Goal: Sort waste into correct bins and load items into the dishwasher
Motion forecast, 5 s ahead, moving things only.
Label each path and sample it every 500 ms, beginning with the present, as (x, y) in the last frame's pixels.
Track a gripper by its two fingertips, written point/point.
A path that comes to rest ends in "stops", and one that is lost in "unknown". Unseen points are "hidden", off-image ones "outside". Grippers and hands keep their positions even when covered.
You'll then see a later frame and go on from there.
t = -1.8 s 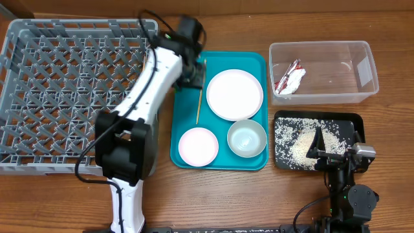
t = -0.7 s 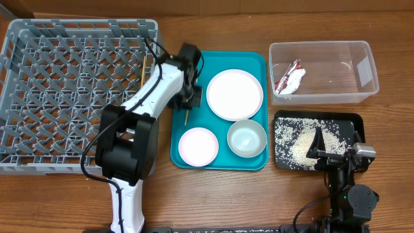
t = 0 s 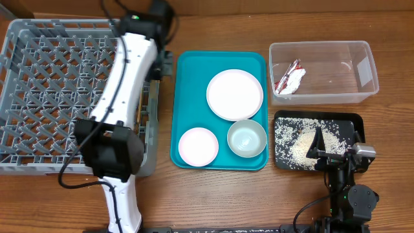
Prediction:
small pink bowl: (199, 147) (199, 147) (199, 147) (199, 147) (199, 147) (199, 147) (200, 147) (200, 147) (200, 147) (199, 142) (183, 127)
robot's left gripper: (150, 78)/(150, 78) (141, 84)/(141, 84) (141, 82)/(156, 83) (190, 110)/(201, 113) (181, 137)/(188, 138) (178, 141)/(189, 142) (159, 125)/(184, 127) (164, 133)/(189, 134) (171, 144)/(187, 144) (182, 146)/(182, 146) (164, 125)/(164, 125)

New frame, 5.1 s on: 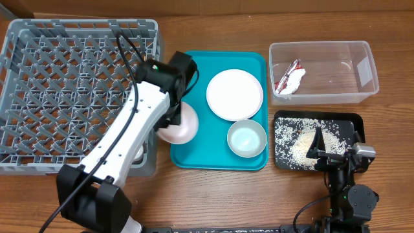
small pink bowl: (177, 123) (128, 83) (114, 72) (116, 77) (120, 82) (128, 88) (135, 94) stops
pale grey bowl: (247, 138) (247, 138) (247, 138) (247, 138) (247, 138) (247, 138) (247, 138) (247, 138) (247, 138) (247, 138) (230, 133)
robot's left gripper: (150, 122)/(150, 122) (101, 73)/(101, 73) (105, 73)/(105, 73) (105, 75)/(105, 75) (111, 79)/(119, 82) (124, 66)/(153, 72) (192, 94)/(215, 98) (229, 117)/(247, 125) (194, 116)/(224, 123) (213, 132)/(232, 136) (218, 139)/(218, 139)

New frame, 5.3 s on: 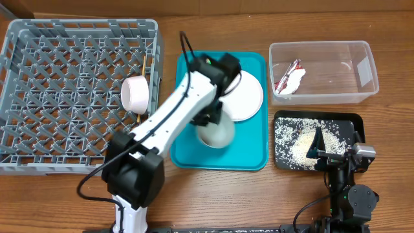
pale grey bowl: (215, 129) hidden (97, 82) (96, 81) (95, 79) (92, 75) (94, 74) (94, 74) (94, 74) (89, 77) (105, 72)
robot's left gripper: (191, 121)/(191, 121) (119, 97)/(119, 97) (75, 92)/(75, 92) (87, 88)/(88, 88) (98, 87)/(109, 87) (89, 82)/(109, 76) (82, 87)/(102, 75) (69, 83)/(87, 75) (83, 93)/(88, 90) (69, 90)/(70, 89) (87, 75)/(87, 75)

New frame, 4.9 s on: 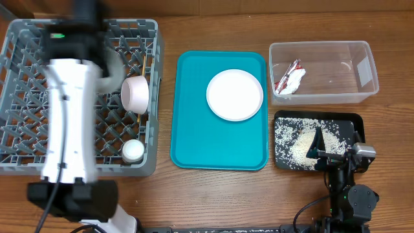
pale grey bowl: (105, 71) (108, 74) (80, 78) (84, 83) (92, 83) (100, 85) (104, 92) (116, 109) stops
robot's left gripper: (76, 76)/(76, 76) (97, 75)/(97, 75) (70, 82)/(70, 82) (76, 88)/(76, 88) (88, 86)/(88, 86) (91, 88)/(97, 89) (99, 87)/(111, 90) (94, 72)/(125, 71) (188, 69)/(218, 75) (200, 90)/(220, 90) (208, 106)/(209, 106)

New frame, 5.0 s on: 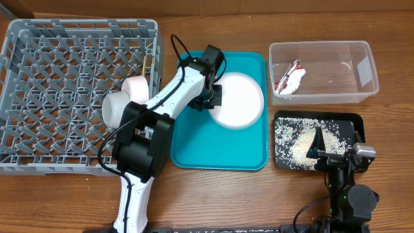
pale pink plate: (235, 100) (193, 73) (114, 48) (70, 79) (71, 82) (79, 78) (81, 74) stops
robot's left gripper: (208, 106)/(209, 106) (164, 70)/(165, 70) (83, 72)/(83, 72) (55, 89)/(55, 89) (58, 87)/(58, 87) (64, 80)/(69, 80) (94, 69)/(114, 72) (107, 74)/(151, 71) (114, 106)/(161, 101) (137, 65)/(183, 69) (126, 100)/(168, 113)

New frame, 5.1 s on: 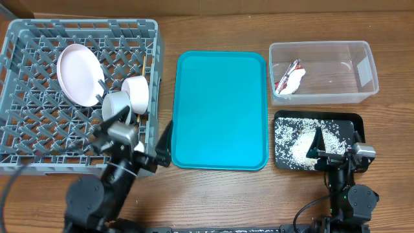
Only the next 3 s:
robot's left gripper: (130, 108)/(171, 121) (138, 130)/(174, 144) (147, 134)/(180, 146) stops

